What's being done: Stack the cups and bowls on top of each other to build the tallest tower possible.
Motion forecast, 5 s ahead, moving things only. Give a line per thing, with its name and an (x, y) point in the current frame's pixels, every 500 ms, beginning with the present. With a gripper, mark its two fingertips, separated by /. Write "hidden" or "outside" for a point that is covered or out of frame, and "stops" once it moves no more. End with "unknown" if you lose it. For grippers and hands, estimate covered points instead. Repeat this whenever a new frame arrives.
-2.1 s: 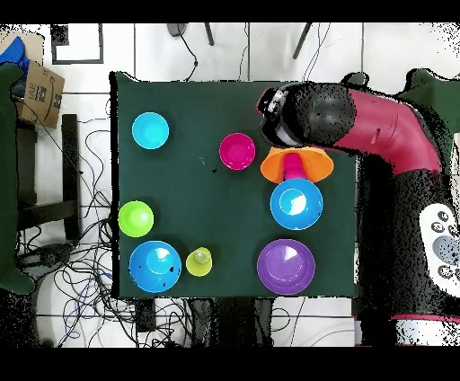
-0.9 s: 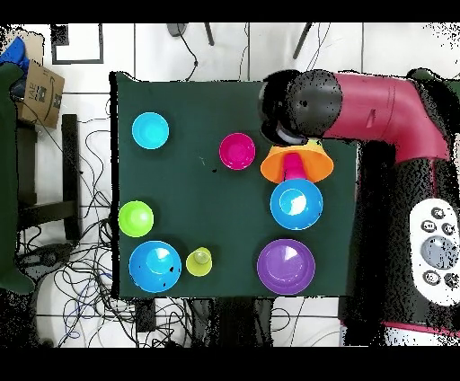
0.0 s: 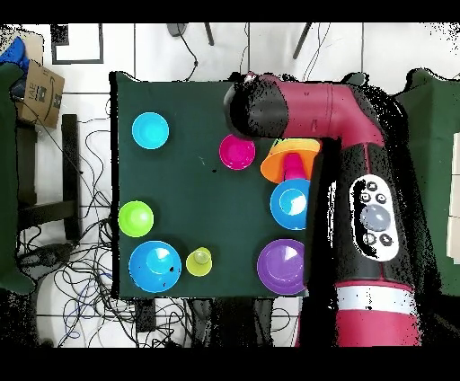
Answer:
gripper: (261, 80)/(277, 86) (263, 94)/(277, 100) (272, 99)/(286, 105) (277, 106)/(292, 113) (283, 98)/(299, 106) (292, 86)/(309, 95) (302, 88)/(318, 97) (305, 103)/(321, 111) (292, 125)/(306, 134) (280, 140)/(295, 149) (273, 135)/(286, 143)

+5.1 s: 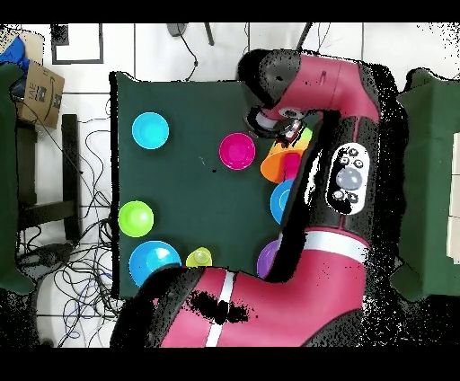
gripper: (272, 135)/(286, 143) (276, 132)/(289, 139) (284, 122)/(297, 128) (288, 114)/(302, 120) (286, 120)/(300, 126) (284, 119)/(299, 127) (286, 130)/(301, 139) (288, 138)/(300, 150) (291, 134)/(301, 147) (295, 126)/(304, 140) (298, 119)/(305, 133)

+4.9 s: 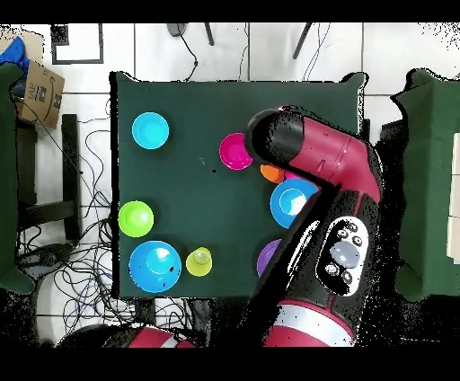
gripper: (297, 120)/(305, 134) (296, 119)/(302, 133) (291, 120)/(297, 135) (285, 121)/(291, 136) (271, 134)/(278, 149) (270, 138)/(277, 152) (273, 142)/(280, 156) (280, 144)/(286, 158) (287, 142)/(292, 156) (297, 136)/(303, 150) (306, 128)/(311, 142)

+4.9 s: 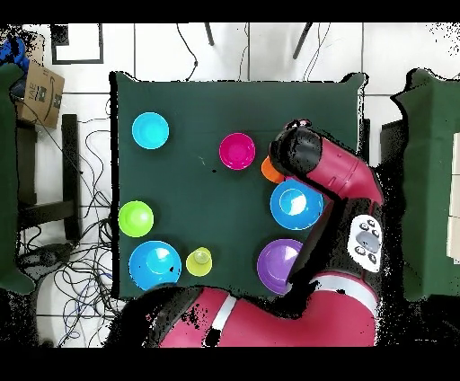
large orange bowl: (298, 162) (300, 162) (300, 162) (299, 160) (298, 151) (297, 134) (294, 122) stops
pink cup: (295, 168) (297, 168) (298, 168) (298, 168) (298, 161) (298, 152) hidden hidden hidden (296, 134) (296, 134)
gripper: (305, 130)/(310, 143) (308, 125)/(314, 138) (308, 125)/(314, 138) (305, 122)/(311, 135) (294, 108)/(300, 121) (284, 92)/(290, 105) (284, 78)/(290, 91) (277, 73)/(284, 86) (265, 82)/(272, 95) (261, 97)/(269, 111) (263, 97)/(275, 109)

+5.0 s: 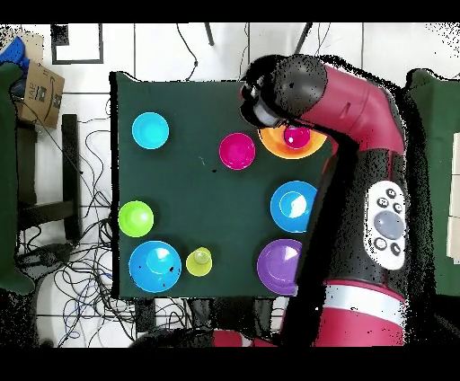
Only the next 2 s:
gripper: (263, 97)/(276, 109) (262, 107)/(279, 112) (251, 115)/(268, 118) (241, 123)/(257, 125) (246, 134)/(262, 137)

